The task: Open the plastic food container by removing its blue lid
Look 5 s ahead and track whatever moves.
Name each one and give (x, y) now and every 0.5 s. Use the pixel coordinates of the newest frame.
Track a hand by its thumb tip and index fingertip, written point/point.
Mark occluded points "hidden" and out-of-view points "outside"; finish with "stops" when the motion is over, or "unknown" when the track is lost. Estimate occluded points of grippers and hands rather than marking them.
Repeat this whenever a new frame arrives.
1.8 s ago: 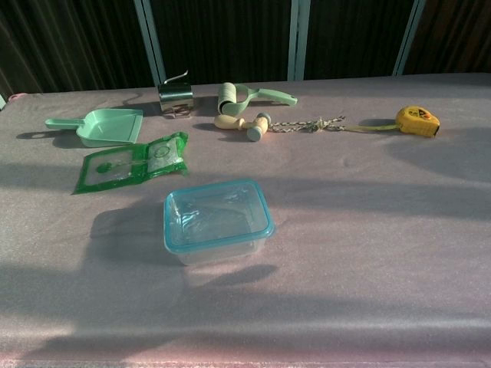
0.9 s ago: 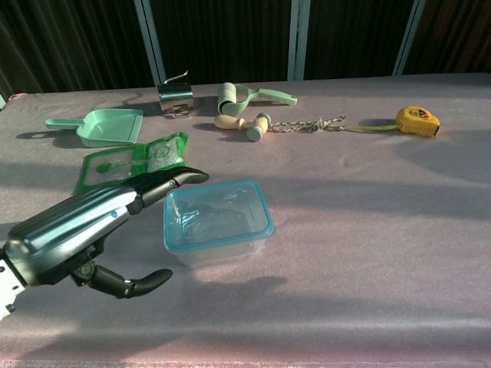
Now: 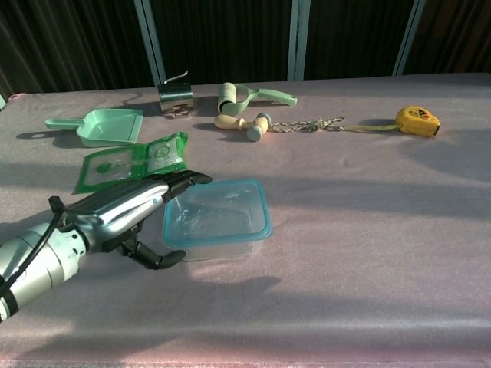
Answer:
blue plastic lid: (216, 212) (221, 210) (228, 212) (244, 224) (262, 225) (263, 223) (261, 225) stops
clear plastic food container: (218, 223) (222, 222) (229, 224) (245, 235) (262, 236) (262, 234) (260, 236) stops
left robot hand: (186, 253)/(212, 180) (189, 255)/(215, 182) (194, 259)/(221, 186) (207, 271)/(238, 194) (223, 271)/(253, 194) (224, 270)/(254, 193) (222, 271)/(253, 195) (223, 271)/(254, 196) (223, 272)/(254, 197) stops
right robot hand: outside outside outside outside (435, 211)/(397, 165) (354, 259)/(322, 221) (330, 261)/(312, 231) (321, 263)/(309, 236) (315, 265)/(305, 240) (311, 264)/(302, 239) (308, 263)/(299, 237)

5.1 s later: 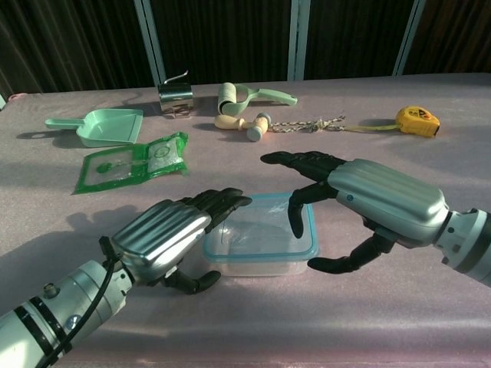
blue plastic lid: (261, 227) (260, 226) (261, 225) (261, 225) (261, 225) (264, 225) (268, 224) (270, 223) (272, 213) (284, 185) (325, 166)
clear plastic food container: (260, 238) (259, 238) (261, 238) (261, 238) (262, 238) (266, 239) (271, 241) (273, 244) (277, 246) stops
left robot hand: (220, 273)/(252, 200) (216, 272)/(252, 203) (216, 270)/(252, 207) (216, 269)/(253, 207) (216, 267)/(254, 208) (217, 267)/(257, 210) (218, 270)/(260, 211) (218, 274)/(262, 209) (221, 264)/(263, 193) (214, 239)/(251, 163) (182, 218)/(214, 143)
right robot hand: (308, 263)/(298, 237) (308, 258)/(302, 233) (309, 254)/(305, 228) (308, 252)/(311, 229) (309, 246)/(315, 224) (309, 233)/(316, 213) (308, 226)/(316, 208) (305, 225)/(311, 215) (306, 216)/(318, 206) (319, 198)/(334, 188) (352, 180)/(367, 174)

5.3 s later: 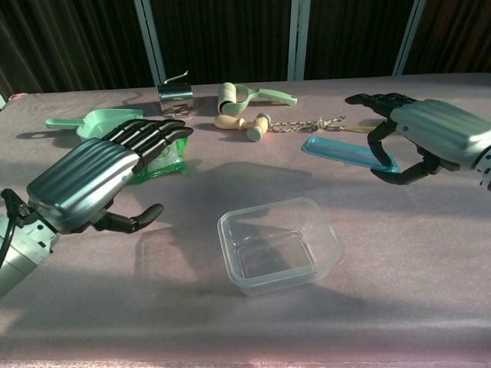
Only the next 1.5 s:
blue plastic lid: (350, 154) (355, 183) (356, 194) (356, 194)
left robot hand: (163, 206)/(193, 130) (137, 205)/(165, 128) (110, 203)/(135, 126) outside
right robot hand: (371, 169)/(387, 165) (398, 202)/(389, 168) (435, 219)/(384, 142) outside

